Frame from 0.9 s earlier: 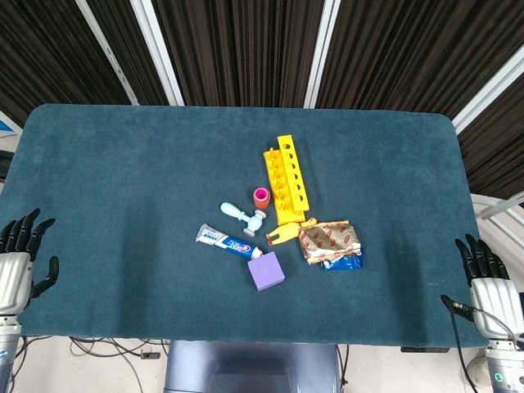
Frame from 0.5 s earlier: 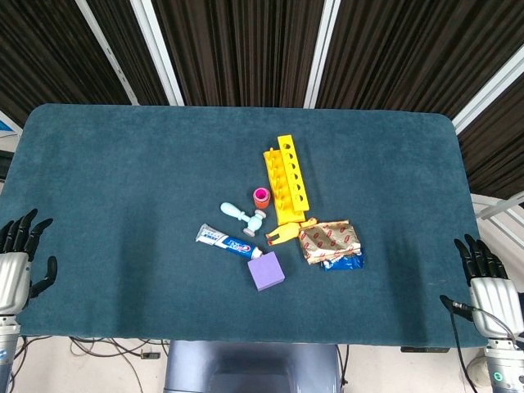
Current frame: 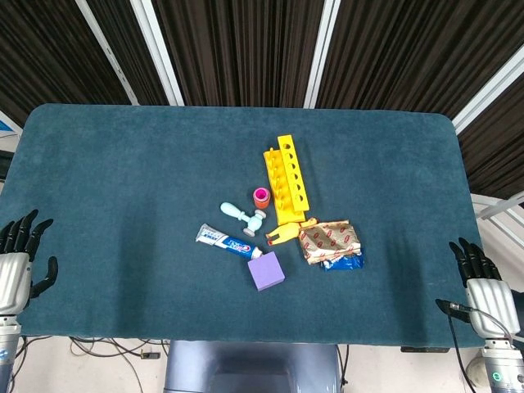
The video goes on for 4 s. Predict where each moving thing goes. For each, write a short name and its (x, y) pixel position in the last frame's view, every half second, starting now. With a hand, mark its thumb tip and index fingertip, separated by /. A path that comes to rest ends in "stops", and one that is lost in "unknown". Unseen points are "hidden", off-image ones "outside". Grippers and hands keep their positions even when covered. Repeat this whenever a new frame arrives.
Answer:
gold and red snack bag: (329, 242) (329, 242) (329, 242) (329, 242) (329, 243) (328, 243) (323, 244) (326, 236) (340, 218)
right robot hand: (436, 300)/(449, 242) (416, 289)/(417, 229) (374, 260)/(360, 205) (345, 256)/(332, 208) (340, 258)/(327, 211) (336, 259)/(325, 214) (326, 258)/(317, 220) (327, 249)/(320, 217) (342, 235)/(338, 202)

